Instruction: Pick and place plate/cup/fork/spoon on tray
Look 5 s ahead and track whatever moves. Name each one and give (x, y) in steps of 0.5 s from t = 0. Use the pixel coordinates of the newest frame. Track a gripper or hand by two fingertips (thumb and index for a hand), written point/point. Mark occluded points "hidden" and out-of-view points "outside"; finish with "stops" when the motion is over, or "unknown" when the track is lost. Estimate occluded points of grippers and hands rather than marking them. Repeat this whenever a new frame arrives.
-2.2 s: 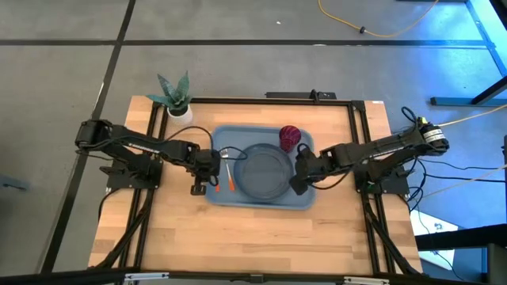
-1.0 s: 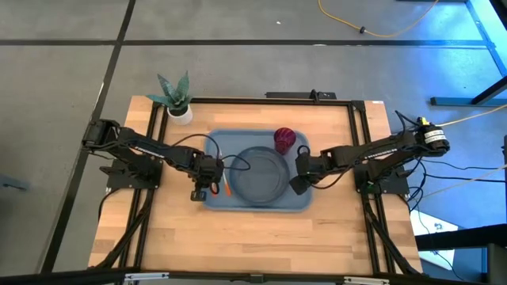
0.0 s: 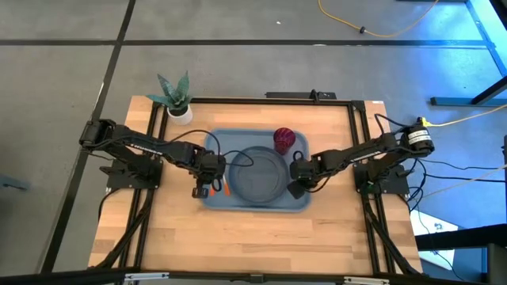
robot's left gripper: (211, 181)/(211, 181) (211, 181)/(211, 181) (210, 174)/(210, 174) (202, 154)/(202, 154) (181, 142)/(181, 142) (164, 135)/(164, 135) (160, 134)/(160, 134) (160, 134)/(160, 134) (160, 134)/(160, 134) (170, 139)/(170, 139) (174, 136)/(174, 136)
robot's right gripper: (301, 187)/(301, 187) (301, 190)/(301, 190) (291, 177)/(291, 177) (297, 156)/(297, 156) (309, 154)/(309, 153) (319, 152)/(319, 152) (327, 149)/(327, 149) (323, 152)/(323, 152) (318, 163)/(318, 162) stops

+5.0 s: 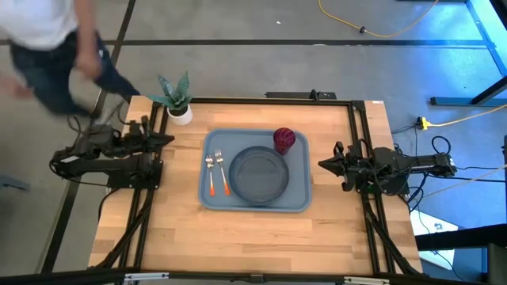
hand on the left: (31, 90)/(26, 97) outside outside outside outside (55, 172)/(46, 181) (62, 145)/(55, 154) (70, 111)/(65, 119) (80, 43)/(78, 51) outside outside
robot's left gripper: (174, 136)/(174, 136) (190, 143)/(190, 143) (200, 149)/(200, 149) (201, 151)/(201, 151) (201, 153)/(201, 153) (202, 160)/(202, 160) stops

